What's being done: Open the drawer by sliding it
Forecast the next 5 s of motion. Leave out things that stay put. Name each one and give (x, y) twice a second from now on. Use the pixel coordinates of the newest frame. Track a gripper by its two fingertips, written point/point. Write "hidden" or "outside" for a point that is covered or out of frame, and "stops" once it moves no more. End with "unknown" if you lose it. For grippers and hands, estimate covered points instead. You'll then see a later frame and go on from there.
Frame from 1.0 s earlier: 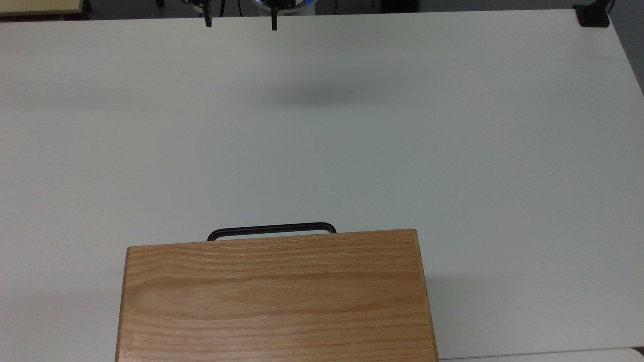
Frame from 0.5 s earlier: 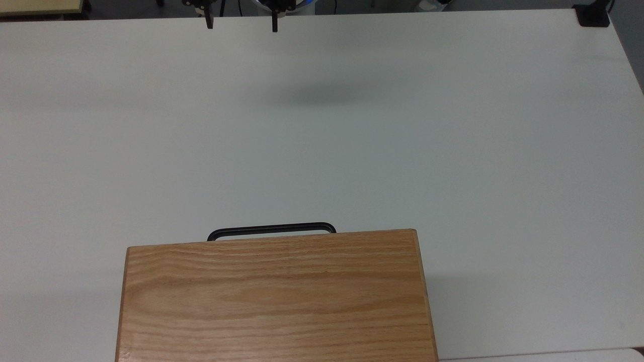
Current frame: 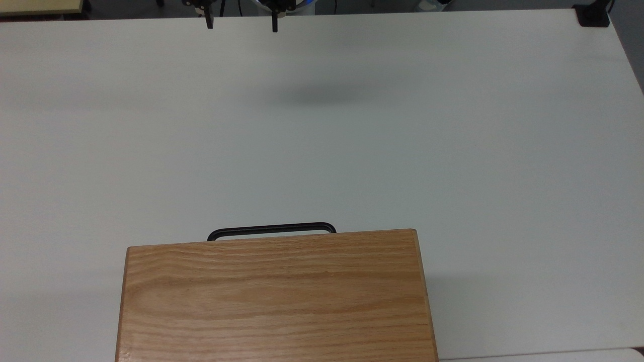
wooden drawer with black handle: (279, 318) (279, 318) (279, 318) (279, 318) (279, 318) (279, 318) (279, 318) (279, 318) (278, 311) (278, 291) (277, 248)
gripper: (215, 25)/(272, 28) (212, 25)/(269, 28) (213, 26)/(270, 30) (223, 35)/(269, 55) (236, 93)/(253, 123) (245, 155)/(252, 185) (252, 189)/(256, 220) (259, 204)/(264, 235) (261, 227)/(262, 232) (262, 214)/(263, 219) (262, 168)/(265, 173)

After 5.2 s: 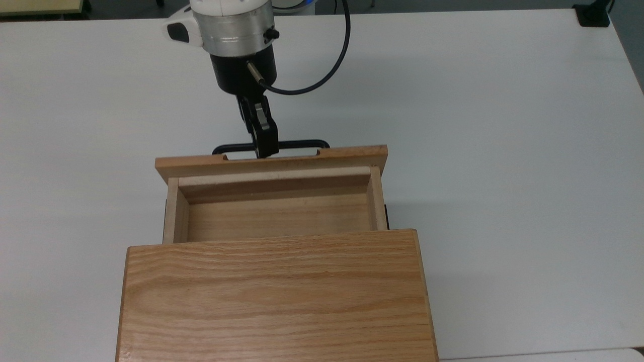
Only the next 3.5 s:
wooden drawer with black handle: (277, 230) (276, 204) (276, 186) (275, 175) stops
gripper: (263, 153)/(266, 158) (263, 127)/(266, 133) (261, 110)/(265, 116) (262, 84)/(276, 101) (249, 58)/(280, 91) (234, 12)/(275, 37) (216, 1)/(272, 12) (211, 8)/(268, 10)

